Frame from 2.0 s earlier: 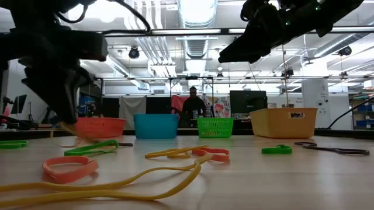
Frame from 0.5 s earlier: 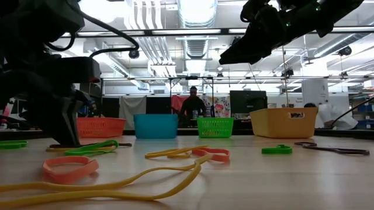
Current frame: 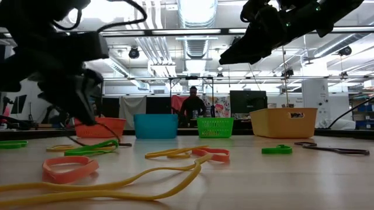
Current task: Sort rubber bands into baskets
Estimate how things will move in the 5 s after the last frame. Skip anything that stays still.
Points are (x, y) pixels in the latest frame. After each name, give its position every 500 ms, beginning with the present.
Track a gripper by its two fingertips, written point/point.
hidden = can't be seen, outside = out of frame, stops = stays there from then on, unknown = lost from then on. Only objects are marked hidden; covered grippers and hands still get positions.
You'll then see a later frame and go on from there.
black rubber band: (93, 134) (125, 108) (153, 79) (172, 66) (174, 62) (172, 61) (175, 65) (199, 77) (250, 90) (270, 101) (270, 109)
robot's left gripper: (92, 123)/(92, 123) (131, 64)/(131, 64) (150, 36)/(150, 36) (165, 38)/(165, 38) (171, 31)/(171, 31) (172, 29)/(172, 29) (170, 31)/(171, 30) (159, 28)/(163, 26) (159, 31)/(162, 29) (161, 29)/(163, 29) (153, 54)/(151, 51)
robot's right gripper: (221, 58)/(220, 62) (219, 53)/(218, 57) (196, 48)/(197, 53) (177, 50)/(179, 57) (161, 50)/(164, 58) (158, 52)/(161, 60) (159, 53)/(159, 53) (189, 62)/(189, 62) (248, 68)/(248, 68) (267, 88)/(267, 88) (271, 99)/(273, 98)

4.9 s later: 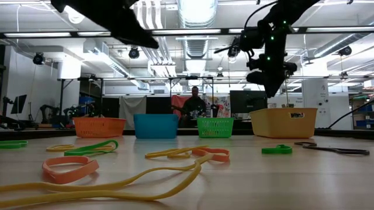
yellow rubber band: (81, 148) (81, 148) (81, 148) (81, 148) (81, 148) (81, 148) (96, 115) (127, 64) (148, 55) (151, 95) (155, 106)
robot's left gripper: (157, 47)/(156, 45) (140, 66)/(138, 64) (141, 75)/(137, 69) (96, 111)/(85, 108) (86, 136)/(73, 136) (72, 156)/(68, 157) (94, 109)/(94, 109) (121, 45)/(121, 45) (142, 54)/(142, 54) (157, 84)/(157, 84) (162, 92)/(162, 92)
robot's right gripper: (270, 96)/(272, 95) (260, 98)/(266, 96) (248, 83)/(253, 81) (247, 71)/(251, 71) (235, 67)/(240, 68) (235, 69)/(240, 69) (237, 71)/(242, 72) (236, 72)/(241, 72) (232, 69)/(237, 70) (233, 70)/(238, 70) (236, 75)/(241, 76)

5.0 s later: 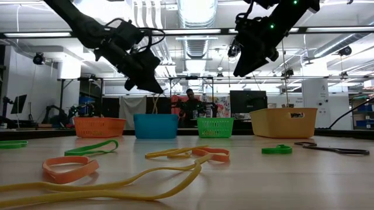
yellow rubber band: (155, 106) (163, 109) hidden hidden hidden hidden hidden hidden hidden hidden hidden
green rubber band: (277, 149) (277, 149) (277, 149) (277, 149) (277, 149) (277, 149) (275, 148) (266, 144) (257, 139) (185, 67) (174, 51)
robot's left gripper: (162, 92)/(162, 92) (160, 102)/(160, 102) (159, 102)/(161, 101) (166, 83)/(166, 81) (152, 77)/(151, 76) (150, 76)/(149, 75) (155, 72)/(154, 71) (156, 74)/(154, 73) (160, 69)/(159, 68) (171, 51)/(169, 48) (175, 59)/(175, 58)
robot's right gripper: (236, 75)/(241, 76) (236, 75)/(241, 76) (236, 75)/(241, 76) (235, 75)/(240, 76) (232, 62)/(233, 65) (265, 90)/(255, 95) (297, 137)/(280, 135) (294, 155)/(282, 152) (270, 133)/(270, 132) (199, 73)/(199, 73) (186, 57)/(186, 57)

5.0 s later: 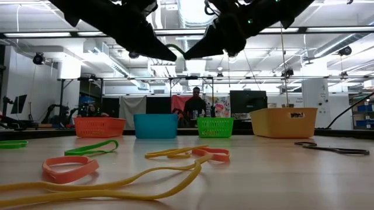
green rubber band: (174, 51) (174, 49) (173, 48) (166, 52) (134, 79) (102, 106) (96, 113) hidden hidden hidden hidden
robot's left gripper: (175, 59)/(175, 58) (178, 57)/(178, 57) (178, 57)/(178, 57) (174, 58)/(174, 58) (154, 72)/(154, 72) (97, 108)/(97, 108) (94, 111)/(94, 111) (93, 110)/(96, 113) (115, 87)/(118, 89) (131, 50)/(128, 49) (131, 50)/(129, 49)
robot's right gripper: (186, 57)/(186, 57) (186, 57)/(186, 57) (186, 57)/(186, 57) (182, 49)/(182, 50) (183, 52)/(187, 53) (185, 55)/(189, 56) (187, 60)/(191, 60) (187, 61)/(192, 62) (206, 83)/(209, 86) (291, 113)/(298, 115) (301, 116)/(311, 116)

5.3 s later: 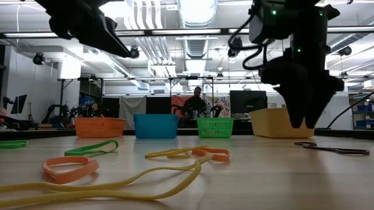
black rubber band: (331, 149) (331, 149) (331, 149) (332, 148) (300, 118) (268, 89) (262, 89) (270, 105) (268, 107) hidden hidden
robot's left gripper: (129, 55)/(127, 55) (130, 58)/(128, 58) (132, 59)/(130, 59) (133, 56)/(132, 57) (141, 44)/(140, 45) (143, 41)/(142, 42) (144, 40)/(145, 40) (144, 40)/(145, 40) (144, 40)/(145, 40) (144, 40)/(145, 40) (140, 50)/(139, 48)
robot's right gripper: (297, 126)/(309, 125) (301, 144)/(316, 143) (307, 155)/(313, 154) (301, 141)/(301, 141) (238, 68)/(238, 68) (236, 54)/(236, 54) (267, 80)/(267, 80) (269, 91)/(270, 91) (268, 94)/(272, 92) (264, 93)/(274, 90) (251, 94)/(259, 93)

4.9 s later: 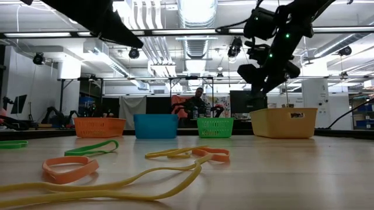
green rubber band: (92, 148) (92, 148) (92, 148) (92, 148) (91, 147) (89, 146) (88, 144) (115, 99) (111, 99) (102, 108) hidden
robot's left gripper: (141, 46)/(142, 45) (118, 63)/(114, 57) (107, 85)/(109, 79) (111, 106)/(114, 103) (108, 126)/(113, 123) (106, 150)/(109, 151) (108, 139)/(108, 139) (119, 91)/(119, 91) (115, 94)/(115, 94) (106, 105)/(106, 105) (104, 118)/(104, 118)
robot's right gripper: (255, 95)/(264, 93) (241, 84)/(247, 82) stops

